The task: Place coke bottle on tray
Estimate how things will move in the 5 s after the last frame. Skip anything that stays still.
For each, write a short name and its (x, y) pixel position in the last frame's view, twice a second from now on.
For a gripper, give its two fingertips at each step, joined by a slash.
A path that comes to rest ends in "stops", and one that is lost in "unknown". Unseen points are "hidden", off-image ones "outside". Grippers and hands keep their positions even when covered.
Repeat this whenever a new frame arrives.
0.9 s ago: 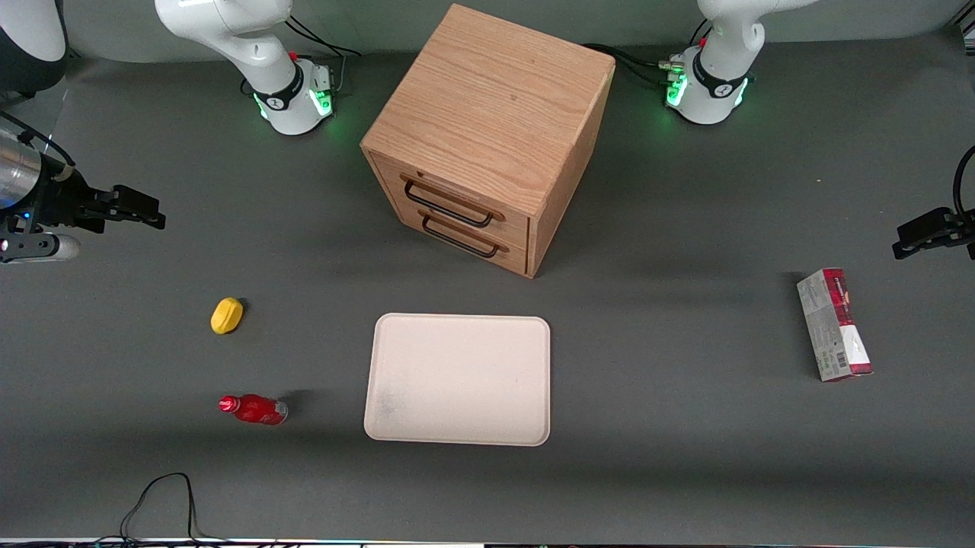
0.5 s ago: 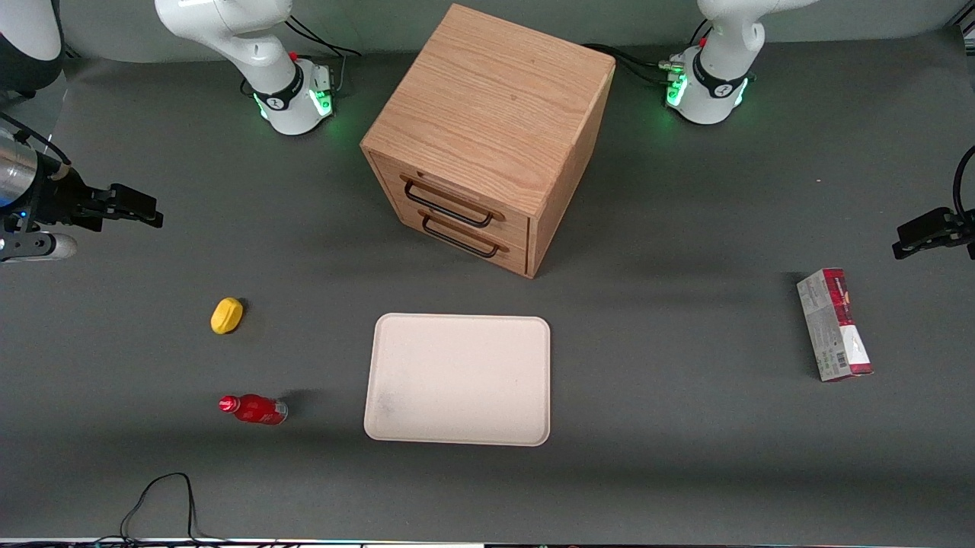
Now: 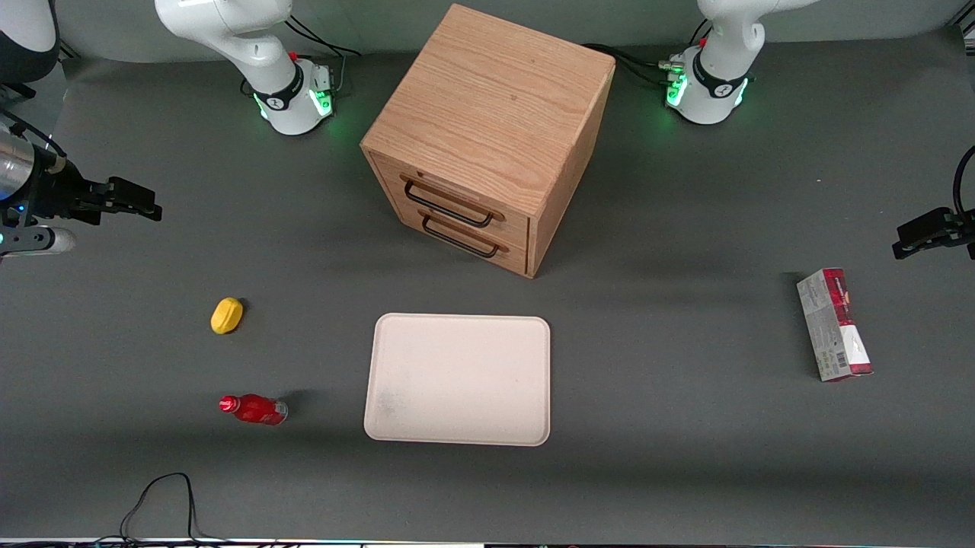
red coke bottle: (256, 408) (256, 408) (256, 408) (256, 408) (256, 408) (256, 408) (256, 408) (256, 408) (254, 405) (236, 377) (219, 349)
gripper: (103, 220)/(158, 216) (93, 221)/(151, 217) (90, 256)/(149, 253) (115, 340)/(169, 340) (130, 363)/(183, 363) (185, 392)/(234, 390) (203, 407)/(250, 405) (208, 407)/(253, 405) (226, 406)/(241, 405) (225, 401)/(241, 400) (186, 355)/(203, 355)

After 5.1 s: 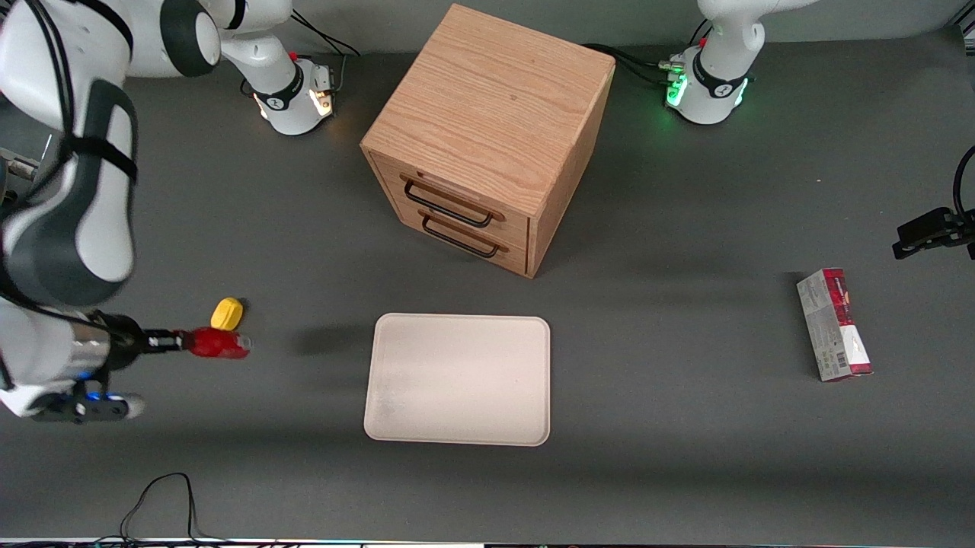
red coke bottle: (215, 342) (188, 279) (162, 215) (199, 250) (266, 299) (317, 342) (362, 382) (370, 387) (376, 391) stops
gripper: (171, 337)/(189, 337) (104, 248)/(123, 249) (112, 196)/(131, 195) (140, 225)/(160, 224) (229, 289)/(248, 292) (302, 351)/(318, 357) (337, 371)/(351, 378) (345, 375)/(359, 383) (355, 379)/(367, 388) (359, 379)/(372, 391) (347, 370)/(381, 400)

